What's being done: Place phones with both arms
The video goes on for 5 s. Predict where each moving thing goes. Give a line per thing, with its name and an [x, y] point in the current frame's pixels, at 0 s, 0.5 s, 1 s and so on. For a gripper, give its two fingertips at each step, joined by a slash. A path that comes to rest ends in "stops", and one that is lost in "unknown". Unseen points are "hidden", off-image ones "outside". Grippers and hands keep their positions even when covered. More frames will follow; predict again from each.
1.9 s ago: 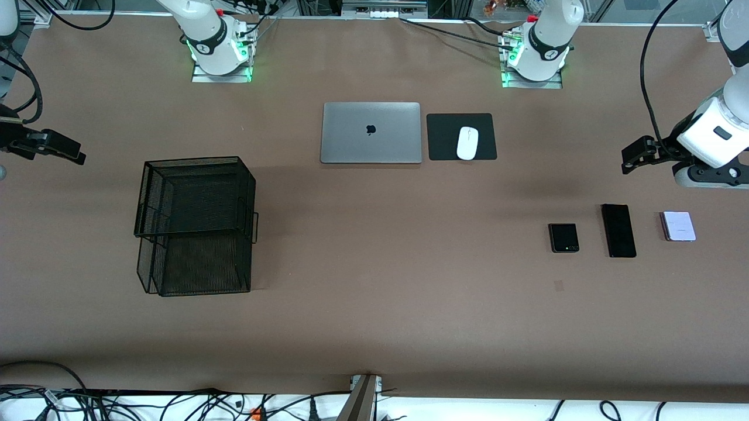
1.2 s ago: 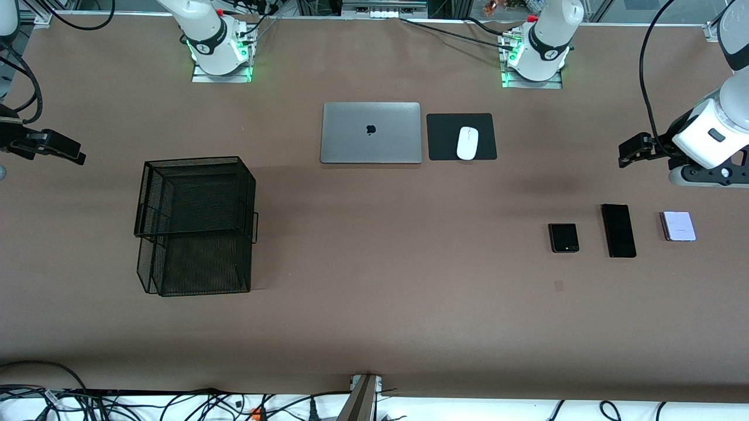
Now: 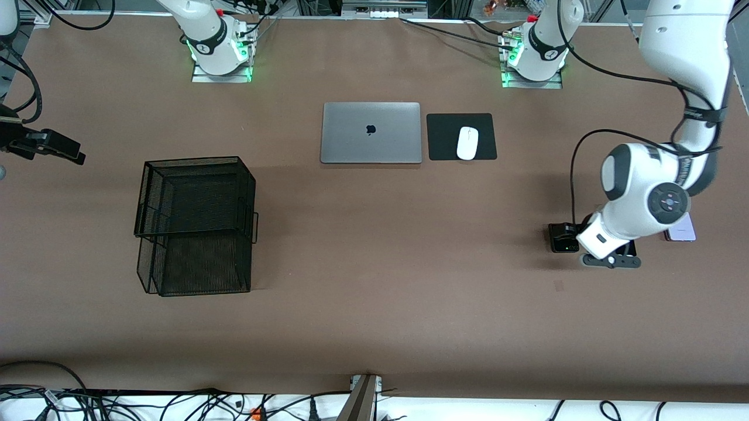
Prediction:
small square black phone: [564, 237] [564, 237] [564, 237] [559, 238] [509, 227] [406, 209] [369, 212] [358, 214] stops
robot's left gripper: [558, 237]/[591, 238] [550, 236]/[581, 237] [550, 237]/[578, 237] [554, 238]/[580, 239] [498, 224]/[528, 228] [376, 209]/[403, 211] [347, 210]/[371, 213] [350, 214]/[380, 216] [461, 225]/[499, 225] [583, 241]/[622, 242] [607, 246]/[641, 247]
robot's right gripper: [35, 156]/[81, 161] [35, 156]/[81, 161] [36, 156]/[82, 161] [36, 156]/[82, 161] [36, 156]/[82, 161] [37, 156]/[82, 161] [37, 156]/[83, 161] [37, 156]/[83, 161] [71, 162]/[116, 163] [210, 176]/[252, 178] [330, 182]/[367, 186]

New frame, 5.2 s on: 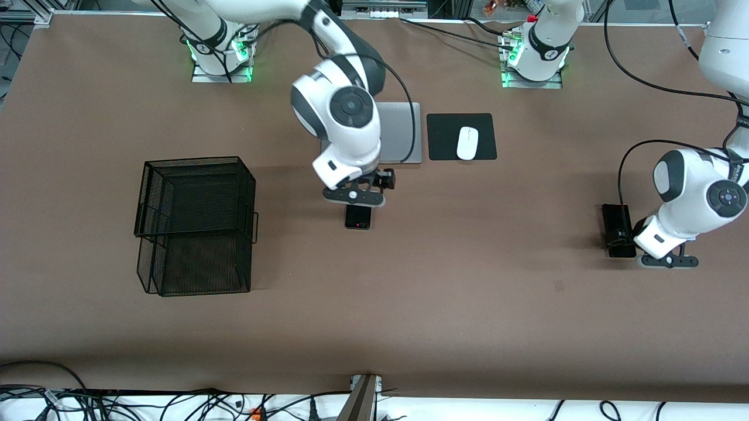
small square black phone: [358, 214] [358, 214] [357, 214] [356, 213] [328, 208] [245, 195] [166, 193] [165, 198] stops
long black phone: [618, 230] [618, 230] [622, 229] [630, 227] [631, 224] [618, 220] [593, 222] [547, 220] [484, 222] [413, 225] [375, 225]
robot's left gripper: [609, 245]/[641, 245] [606, 236]/[636, 236] [606, 235]/[630, 235] [610, 232]/[636, 234] [618, 224]/[649, 230] [601, 221]/[633, 228] [581, 222]/[611, 231] [533, 216]/[562, 227] [457, 230]/[483, 243] [388, 228]/[413, 237] [355, 218]/[379, 227]
robot's right gripper: [345, 187]/[380, 191] [345, 208]/[376, 212] [343, 211]/[373, 214] [347, 215]/[371, 216] [328, 205]/[356, 208] [229, 194]/[261, 194] [146, 190]/[175, 188] [153, 195]/[181, 193] [136, 202]/[171, 201] [113, 201]/[153, 198] [93, 198]/[136, 195]

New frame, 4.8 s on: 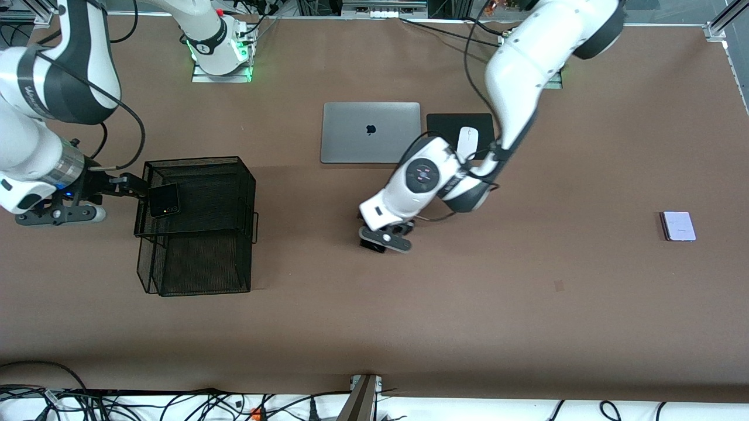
long black phone: [377, 227] [373, 224] [370, 221] [370, 221] [370, 221] [370, 221] [370, 221] [370, 221] [354, 219] [331, 216] [308, 212]
lavender folded phone: [678, 226] [678, 226] [678, 226] [678, 226] [678, 226] [678, 226] [678, 226] [678, 226] [655, 226] [621, 227] [587, 228]
robot's left gripper: [365, 223]/[388, 231] [364, 219]/[394, 228] [457, 212]/[495, 216] [587, 217]/[629, 215] [676, 230]/[714, 228] [674, 218]/[706, 220] [665, 222]/[696, 224] [664, 224]/[692, 225] [665, 225]/[691, 227] [673, 223]/[700, 226] [599, 221]/[627, 233]
robot's right gripper: [101, 200]/[143, 198] [92, 197]/[135, 194] [118, 195]/[160, 196] [254, 199]/[292, 206] [347, 201]/[381, 210] [353, 206]/[382, 216] [359, 209]/[388, 218] [359, 211]/[388, 217] [356, 212]/[385, 218] [357, 212]/[382, 217] [312, 196]/[342, 201]

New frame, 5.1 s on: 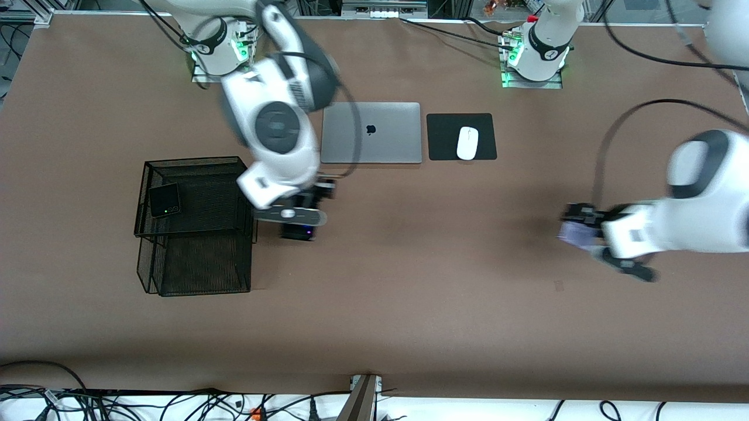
long black phone: [302, 212] [247, 202] [208, 195] [217, 198] stops
lavender folded phone: [579, 228] [467, 225] [382, 223] hidden [372, 223] [372, 223] [372, 223] [372, 223] [372, 223] [372, 223] [357, 224]
robot's left gripper: [562, 217]/[590, 231] [428, 224]/[455, 232] [360, 217]/[386, 220] [356, 221]/[387, 224] [408, 231]/[442, 232] [491, 228]/[530, 229] [585, 192]/[632, 198] [647, 158]/[697, 160] [637, 165]/[686, 168] stops
robot's right gripper: [286, 193]/[317, 198] [186, 184]/[218, 183] [192, 187]/[220, 184] [195, 192]/[228, 190] [172, 186]/[210, 183] [195, 178]/[234, 182] [315, 192]/[350, 202] [357, 207]/[387, 216] [357, 215]/[386, 224] stops

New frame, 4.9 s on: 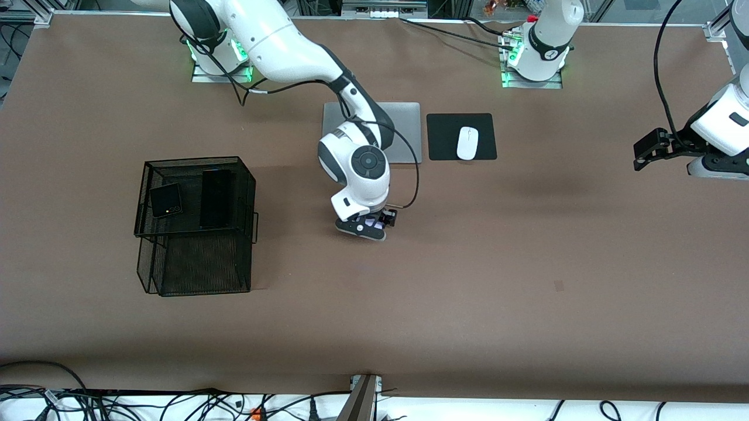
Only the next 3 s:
lavender folded phone: [372, 223] [294, 226] [211, 241] [166, 265] [197, 268] stops
robot's right gripper: [356, 217]/[382, 225] [309, 204]/[342, 211] [175, 235]/[211, 234] [151, 272]/[183, 269] [182, 267]/[211, 265] [166, 266]/[200, 265] [112, 216]/[152, 216]

